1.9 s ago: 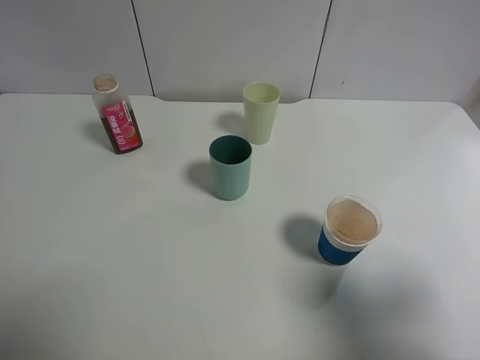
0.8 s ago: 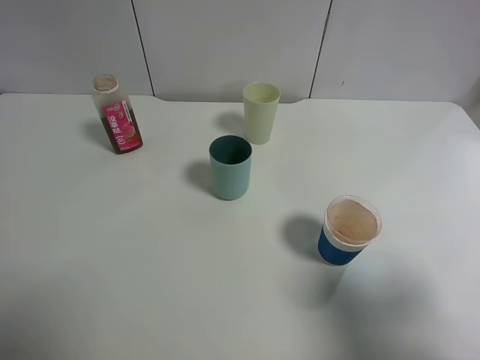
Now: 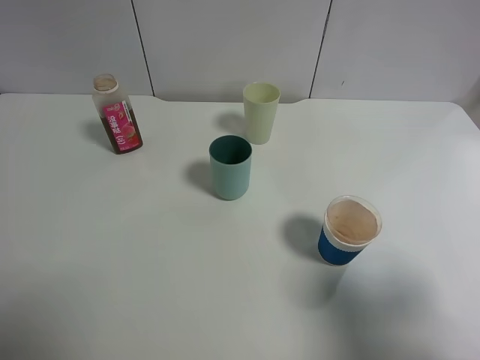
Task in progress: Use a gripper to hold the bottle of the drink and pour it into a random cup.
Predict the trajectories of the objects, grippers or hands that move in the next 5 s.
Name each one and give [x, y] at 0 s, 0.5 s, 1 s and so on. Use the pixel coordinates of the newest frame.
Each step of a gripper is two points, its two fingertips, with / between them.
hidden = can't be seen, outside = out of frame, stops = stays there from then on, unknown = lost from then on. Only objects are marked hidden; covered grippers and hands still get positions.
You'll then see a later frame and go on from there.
black robot gripper: outside outside outside outside outside outside [68, 161]/[60, 139] [86, 168]/[76, 149] [102, 160]/[90, 142] [114, 150]/[98, 129] [126, 144]/[105, 120]

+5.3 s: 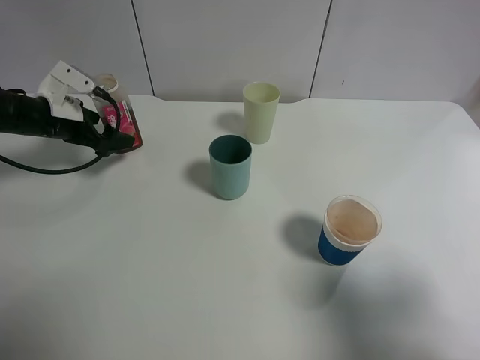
drink bottle with pink label: [118, 115] [118, 115] [118, 115] [123, 118] [125, 119] [125, 105] [133, 89] [142, 74] [154, 66] [170, 65] [191, 68]
black robot gripper: [133, 141]/[109, 115] [137, 147]/[114, 119] [142, 143]/[119, 114] [137, 136]/[123, 118] [136, 134]/[124, 119] [136, 122]/[125, 106] [149, 105]/[134, 89] [164, 88]/[144, 72] [179, 83]/[156, 63] [196, 92]/[170, 64] [218, 101]/[190, 66]

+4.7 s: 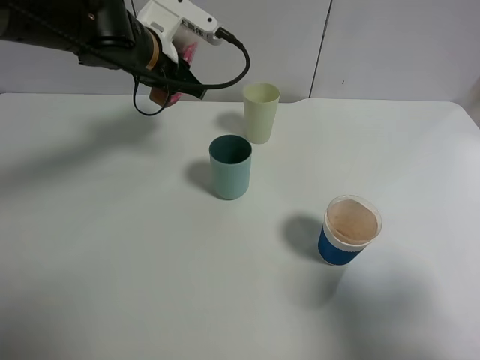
drink bottle with pink label: [177, 63] [199, 70] [209, 74] [218, 71] [221, 71] [221, 76] hidden hidden hidden hidden hidden
black robot gripper: [204, 92]/[176, 63] [226, 106]/[198, 67] [233, 115]/[206, 67] [238, 117]/[214, 63] [236, 119]/[213, 59] [233, 121]/[212, 54] [230, 114]/[209, 44] [229, 110]/[209, 39] [224, 111]/[211, 39] stops

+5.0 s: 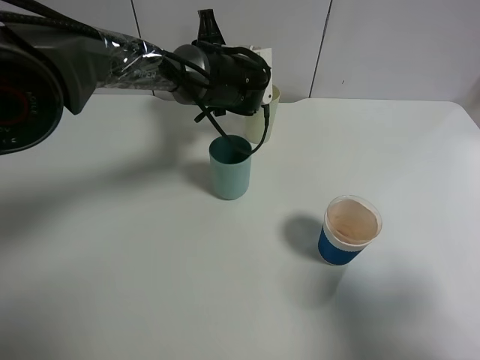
black robot gripper: [221, 110]/[214, 37] [218, 109]/[213, 35] [215, 108]/[212, 34] [214, 107]/[212, 33] [213, 107]/[212, 33] [213, 107]/[212, 32] [213, 106]/[212, 32] [212, 106]/[213, 31] [211, 105]/[213, 30] stops

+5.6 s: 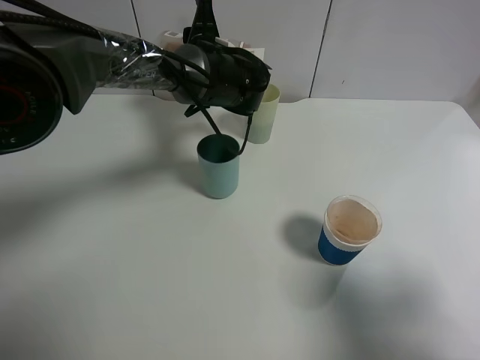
drink bottle with pink label: [211, 54] [210, 52] [210, 51] [209, 49] [210, 46] [211, 43] [212, 41] [220, 43] hidden [236, 12] [195, 2]
black robot gripper: [206, 101]/[212, 27] [205, 99]/[213, 26] [203, 96]/[213, 25] [202, 95]/[213, 24] [201, 92]/[216, 21] [201, 88]/[219, 19] [201, 86]/[221, 17] [209, 89]/[229, 19] [226, 101]/[224, 19] [254, 59]/[232, 7] [226, 9]/[193, 0]

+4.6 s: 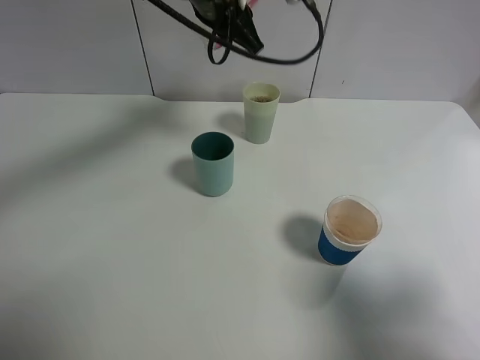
drink bottle with pink label: [236, 12] [179, 3] [110, 20] [86, 75] [93, 119] [104, 135] stops
black robot gripper: [259, 49]/[235, 4] [208, 9]/[177, 0] [135, 25]/[107, 15] [112, 93]/[87, 74] [115, 142]/[97, 125] [123, 163]/[114, 146] [126, 165]/[118, 146] [129, 166]/[119, 147] [136, 160]/[117, 141] [133, 150]/[112, 132] [115, 133]/[99, 115]

